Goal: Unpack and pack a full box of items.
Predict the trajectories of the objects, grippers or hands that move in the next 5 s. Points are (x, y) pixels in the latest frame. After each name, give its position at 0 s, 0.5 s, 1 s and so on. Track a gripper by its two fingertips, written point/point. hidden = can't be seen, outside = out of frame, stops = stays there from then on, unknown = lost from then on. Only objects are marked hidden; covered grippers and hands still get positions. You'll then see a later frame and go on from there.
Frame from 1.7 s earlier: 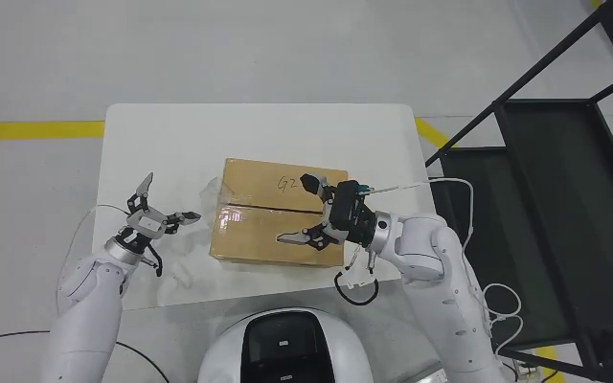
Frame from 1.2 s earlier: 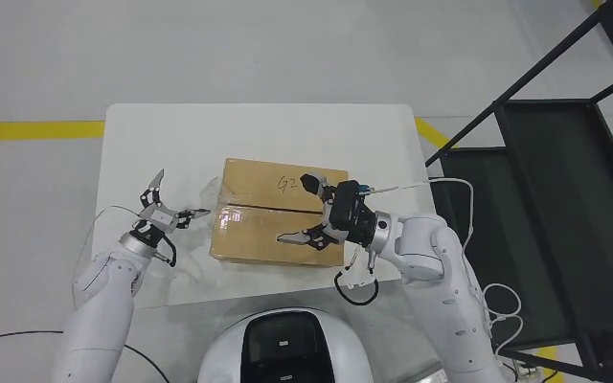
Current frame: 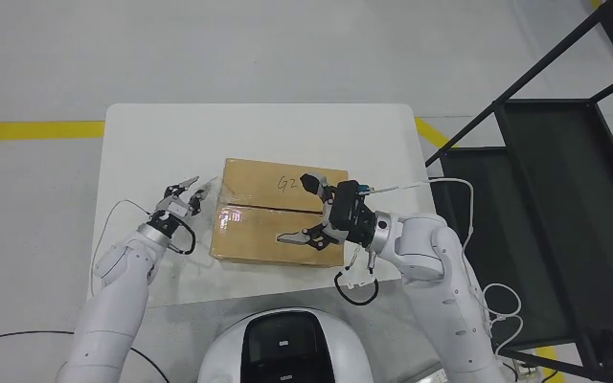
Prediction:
clear packing tape: (216, 194) (214, 187) (225, 188) (237, 190) (242, 191) stops
robot's left gripper: (208, 183)/(196, 174) (186, 165)/(186, 165) (232, 175)/(232, 175) (255, 184)/(255, 183) (263, 188)/(263, 187) (260, 188)/(258, 182) (263, 205)/(255, 177) (266, 203)/(246, 175) (221, 182)/(188, 153) (200, 181)/(174, 153) (221, 178)/(193, 147)
robot's right gripper: (279, 245)/(301, 177) (279, 245)/(301, 177) (279, 246)/(301, 177) (279, 245)/(301, 177) (279, 245)/(301, 177) (338, 236)/(374, 163) (370, 236)/(411, 171) stops

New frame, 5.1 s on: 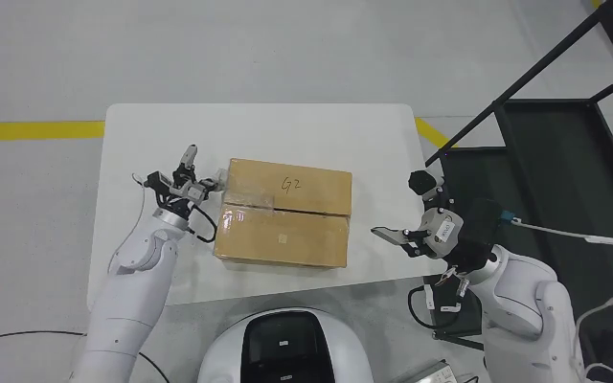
clear packing tape: (243, 192) (244, 191) (245, 190) (243, 187) (243, 187) (243, 187) (244, 186) (254, 190) (267, 195) (279, 200) (284, 204)
robot's left gripper: (221, 176)/(192, 145) (236, 177)/(198, 150) (255, 178)/(224, 150) (202, 158)/(166, 133) (220, 162)/(198, 137) (219, 155)/(208, 141) (218, 151)/(218, 151) (256, 147)/(256, 147) (293, 157)/(293, 157) (310, 167)/(318, 165) (270, 185)/(248, 165)

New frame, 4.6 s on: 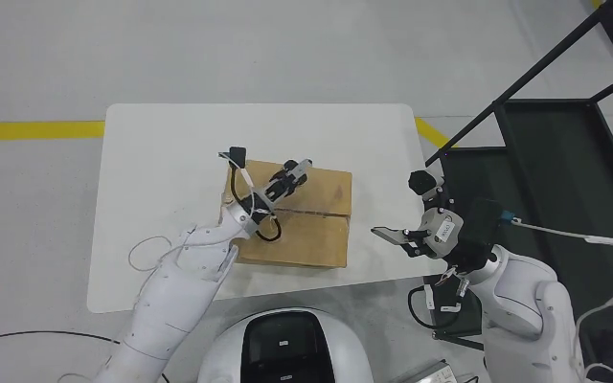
robot's left gripper: (301, 167)/(310, 162) (253, 188)/(218, 165) (177, 193)/(111, 165) (172, 194)/(104, 166) (113, 191)/(37, 176) stops
robot's right gripper: (370, 236)/(411, 171) (370, 236)/(411, 171) (370, 236)/(411, 171) (370, 236)/(411, 171) (370, 236)/(411, 171) (330, 244)/(353, 180) (285, 219)/(299, 190) (284, 216)/(298, 190) (240, 205)/(259, 202) (210, 186)/(234, 192) (208, 195)/(231, 204)

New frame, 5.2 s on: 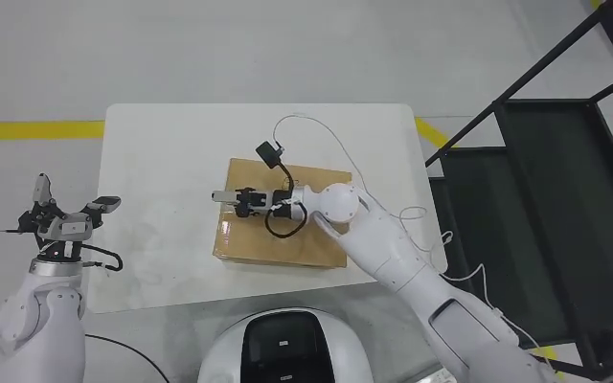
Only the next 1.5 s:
robot's right gripper: (214, 195)/(236, 205) (238, 200)/(257, 212) (275, 196)/(288, 210) (315, 193)/(320, 211)

